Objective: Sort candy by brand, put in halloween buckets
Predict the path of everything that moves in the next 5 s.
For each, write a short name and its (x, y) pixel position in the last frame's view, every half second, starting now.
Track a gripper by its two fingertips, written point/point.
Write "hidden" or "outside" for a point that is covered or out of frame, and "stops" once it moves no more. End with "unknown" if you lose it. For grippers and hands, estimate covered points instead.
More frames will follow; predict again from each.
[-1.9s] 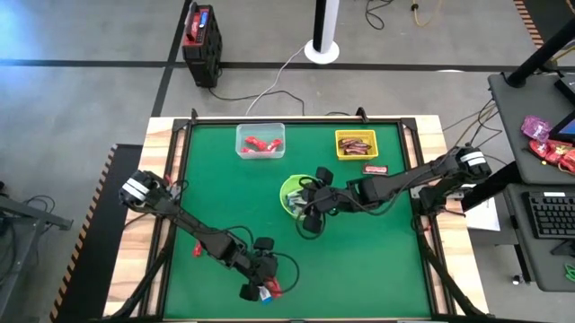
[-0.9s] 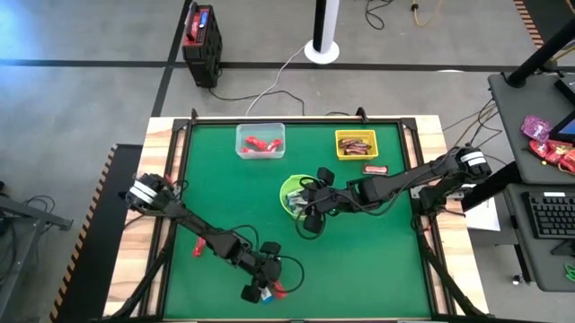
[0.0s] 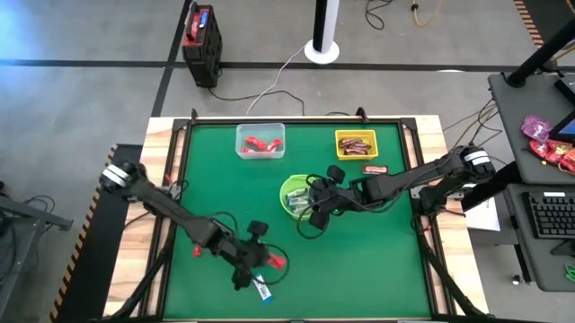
red wrapped candy bar: (274, 260) (260, 171) (254, 134) (253, 137) (253, 141) (253, 146) stops
blue and white candy bar: (262, 288) (262, 288) (262, 288) (262, 288) (262, 288) (262, 288) (262, 288) (262, 288) (263, 288) (263, 287) (263, 268)
robot's left gripper: (270, 258)/(270, 258) (252, 161)/(252, 161) (248, 129)/(248, 129) (250, 136)/(250, 136) (249, 139)/(251, 143) (252, 222)/(251, 227) (255, 258)/(253, 264) (266, 279)/(259, 293) (263, 278)/(256, 290) (260, 282)/(258, 287) (257, 271)/(257, 271)
robot's right gripper: (307, 199)/(310, 190) (310, 193)/(314, 184) (310, 193)/(314, 184) (310, 193)/(314, 184) (310, 193)/(314, 184) (311, 205)/(314, 196) (313, 207)/(315, 198) (314, 214)/(316, 205) (315, 217)/(317, 208) stops

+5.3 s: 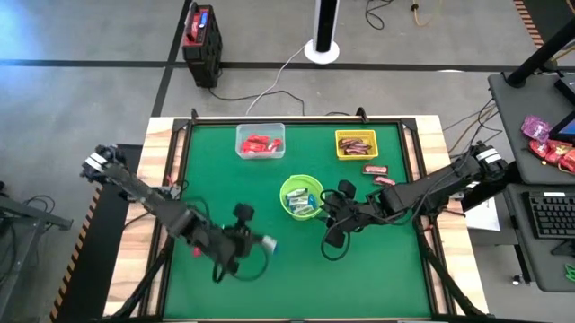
blue and white candy bar: (264, 241) (296, 192) (299, 195) stops
robot's left gripper: (262, 239)/(262, 239) (290, 188)/(290, 188) (297, 186)/(297, 190) (288, 194)/(287, 201) (261, 215)/(260, 221) (240, 203)/(239, 209) (244, 207)/(244, 213) (247, 210)/(247, 216) (239, 212)/(240, 217) (223, 221)/(225, 225) (217, 234)/(220, 238)
robot's right gripper: (318, 217)/(320, 208) (319, 213)/(321, 204) (321, 205)/(324, 197) (349, 178)/(356, 174) (374, 168)/(382, 165) (381, 186)/(390, 179) (383, 186)/(388, 180) (382, 185)/(384, 183) (344, 137)/(346, 136) (345, 138)/(350, 135) (339, 145)/(348, 140)

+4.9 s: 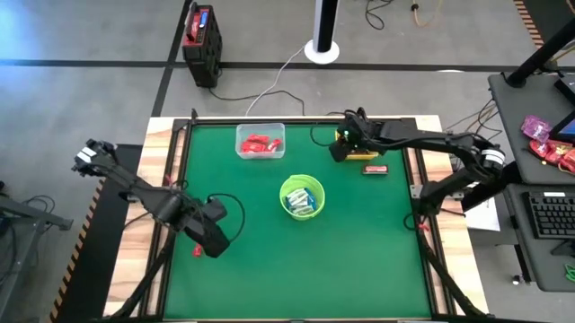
red wrapped candy bar: (199, 244) (198, 245) (197, 245) (197, 246) hidden hidden (261, 139) (266, 138) stops
robot's left gripper: (218, 230)/(221, 234) (199, 236)/(205, 242) (199, 238)/(205, 245) (199, 242)/(201, 244) (238, 216)/(238, 217) (259, 148)/(259, 148) (261, 135)/(261, 136) (256, 132)/(258, 138) (263, 145)/(265, 151) (260, 162)/(261, 170) (260, 174)/(260, 182)
robot's right gripper: (341, 143)/(350, 138) (333, 156)/(341, 150) (330, 162)/(338, 155) (330, 162)/(338, 155) (330, 162)/(338, 155) (330, 162)/(338, 155) (330, 161)/(338, 155) (349, 170)/(359, 165) (372, 175)/(380, 169) stops

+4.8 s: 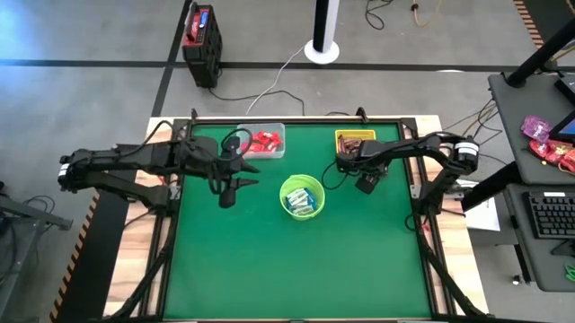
brown wrapped candy bar: (375, 170) (375, 170) (375, 175) hidden hidden (352, 140) stops
robot's left gripper: (259, 172)/(259, 180) (261, 175)/(261, 183) (261, 175)/(261, 183) (263, 174)/(263, 182) (269, 173)/(269, 181) (273, 178)/(273, 185) (250, 187)/(248, 194) (223, 187)/(220, 194) (221, 179)/(221, 186) (217, 189)/(215, 196) (227, 192)/(226, 199)
robot's right gripper: (377, 174)/(382, 165) (376, 175)/(380, 166) (376, 174)/(377, 171) (356, 173)/(356, 173) (352, 135)/(353, 134) (347, 137)/(356, 132) (330, 165)/(335, 156) (351, 179)/(353, 171) (367, 182)/(368, 175) (372, 190)/(372, 184) (370, 192)/(370, 187)

